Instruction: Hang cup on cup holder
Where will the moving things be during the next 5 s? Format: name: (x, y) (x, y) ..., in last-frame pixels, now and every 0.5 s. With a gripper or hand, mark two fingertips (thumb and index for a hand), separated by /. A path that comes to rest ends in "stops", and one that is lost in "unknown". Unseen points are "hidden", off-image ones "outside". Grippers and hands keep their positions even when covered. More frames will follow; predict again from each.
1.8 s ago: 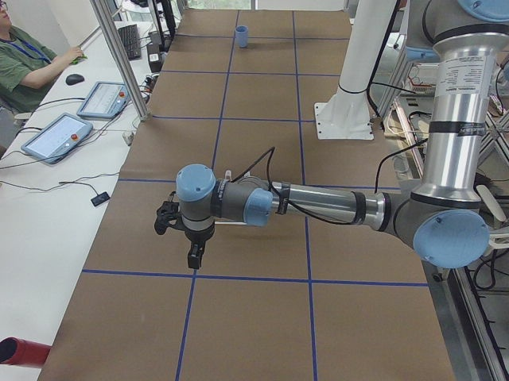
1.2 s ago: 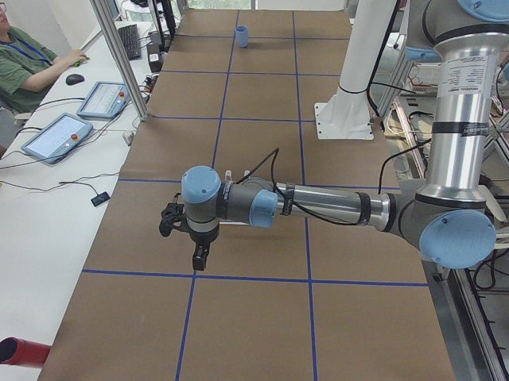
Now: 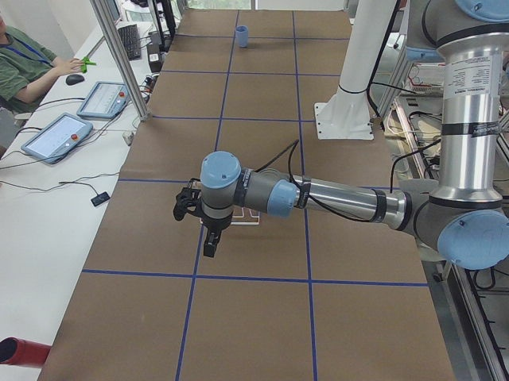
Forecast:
light blue cup: (242, 36) (242, 36) (242, 36) (242, 36) (242, 36) (242, 37) (243, 37) (243, 37) (240, 31) (237, 24) (237, 18)
green-handled tool: (86, 62) (95, 63) (97, 62) (98, 62) (99, 62) (97, 62) (95, 62) (93, 62) (88, 62) (83, 62) (82, 62)
robot's left gripper: (209, 252)/(218, 226) (201, 243)/(211, 218) (200, 243)/(210, 219) (199, 242)/(209, 217) (196, 240)/(207, 216) (195, 243)/(206, 219) (195, 243)/(206, 218) (195, 243)/(206, 219) (196, 242)/(206, 217) (193, 230)/(201, 205) (185, 213)/(192, 188)
robot's right gripper: outside (247, 6)/(246, 0) (239, 17)/(239, 12) (241, 24)/(241, 18) (243, 30)/(242, 24) (244, 31)/(243, 25) (244, 32)/(243, 26) (244, 34)/(244, 33) (241, 27)/(241, 27) (238, 19)/(238, 18) (236, 19)/(236, 19)

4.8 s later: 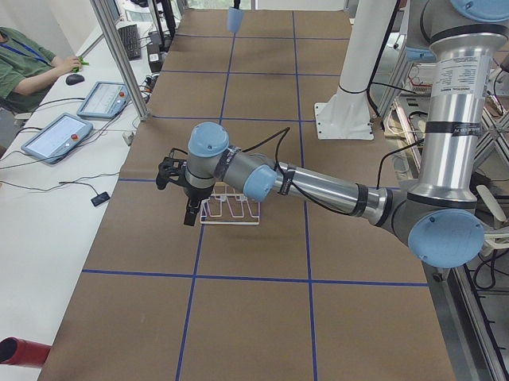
light blue cup: (235, 20) (240, 16) (246, 11) (252, 8) (259, 4) (266, 4) (273, 7) stops
green-handled tool: (80, 62) (84, 62) (88, 62) (93, 62) (98, 62) (99, 62) (96, 62) (91, 62) (86, 61) (88, 61) (91, 61)
human hand (nearer the camera) on the left: (76, 59)/(81, 63) (78, 59)/(83, 62) (80, 59)/(85, 61) (81, 58)/(88, 60) (83, 57)/(91, 59) stops
robot's left gripper: (188, 220)/(195, 195) (186, 193)/(190, 168) (190, 145)/(188, 119) (204, 97)/(202, 71) (228, 61)/(222, 37) (246, 43)/(240, 22) (256, 35)/(249, 15) (261, 32)/(254, 11) (265, 28)/(258, 8) stops
robot's right gripper: (236, 19)/(236, 19) (239, 17)/(239, 17) (245, 15)/(245, 15) (255, 9)/(255, 10) (263, 4)/(263, 5) (267, 4)/(267, 5) (274, 10)/(274, 12) (276, 16)/(276, 17) (276, 19)/(275, 20) (274, 19)/(274, 20) (273, 16)/(273, 17)

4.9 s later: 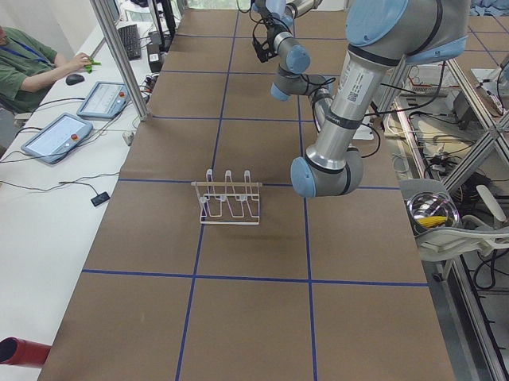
light blue cup: (275, 8) (274, 8) (273, 9) (273, 9) (273, 9) (270, 10) (260, 15) (251, 20) (238, 32) (218, 61) (198, 90)
robot's left gripper: (268, 30)/(261, 11) (269, 28)/(262, 8) (273, 29)/(265, 9) (275, 25)/(267, 6) (275, 24)/(268, 6) (274, 24)/(269, 10) (276, 23)/(271, 9) (263, 26)/(257, 10) (241, 44)/(240, 26) (217, 70)/(218, 54) (193, 94)/(196, 80)
robot's right gripper: (273, 16)/(273, 17) (272, 16)/(272, 17) (272, 16)/(272, 17) (271, 17)/(271, 18) (271, 17)/(271, 18) (269, 11)/(267, 21) (266, 1)/(263, 21) outside/(246, 11) outside outside (220, 1)/outside

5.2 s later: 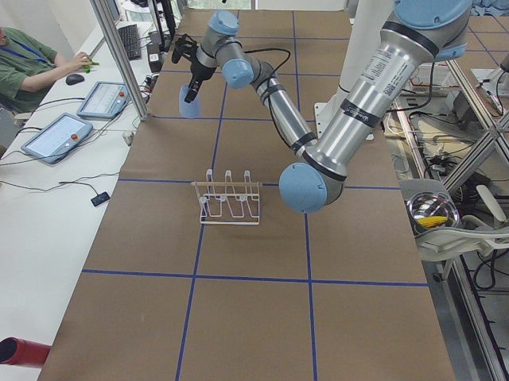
light blue cup: (189, 102) (181, 129) (179, 150) (190, 160) (194, 162) (198, 164) (203, 166) (208, 167) (211, 171) (213, 176) (215, 179)
human hand (nearer the camera) on the left: (86, 56)/(94, 63) (85, 56)/(94, 63) (85, 56)/(95, 64) (86, 56)/(95, 64) (87, 57)/(96, 64) (88, 57)/(97, 64) (84, 59)/(93, 64) (77, 60)/(82, 65) stops
robot's left gripper: (185, 105)/(189, 92) (170, 132)/(176, 121) (173, 156)/(180, 144) (185, 158)/(192, 145) (190, 160)/(196, 148) (192, 163)/(198, 150) (195, 165)/(201, 152) (201, 166)/(207, 153) (205, 169)/(211, 156) (209, 171)/(215, 158) (219, 172)/(227, 154)
robot's right gripper: (225, 4)/outside (235, 10)/(233, 2) (237, 11)/(235, 4) stops

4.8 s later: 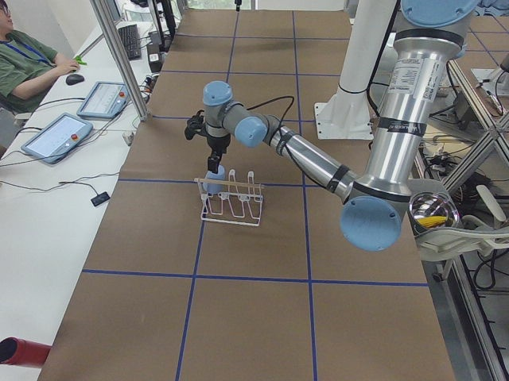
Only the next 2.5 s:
robot's left gripper: (215, 172)/(223, 155) (220, 172)/(228, 154) (214, 202)/(222, 181) (205, 249)/(212, 224) (212, 278)/(218, 251) (216, 284)/(221, 257)
robot's right gripper: (238, 12)/(237, 5) (238, 12)/(237, 5) (242, 11)/(242, 5) (245, 9)/(245, 2) (247, 6)/outside (248, 5)/outside

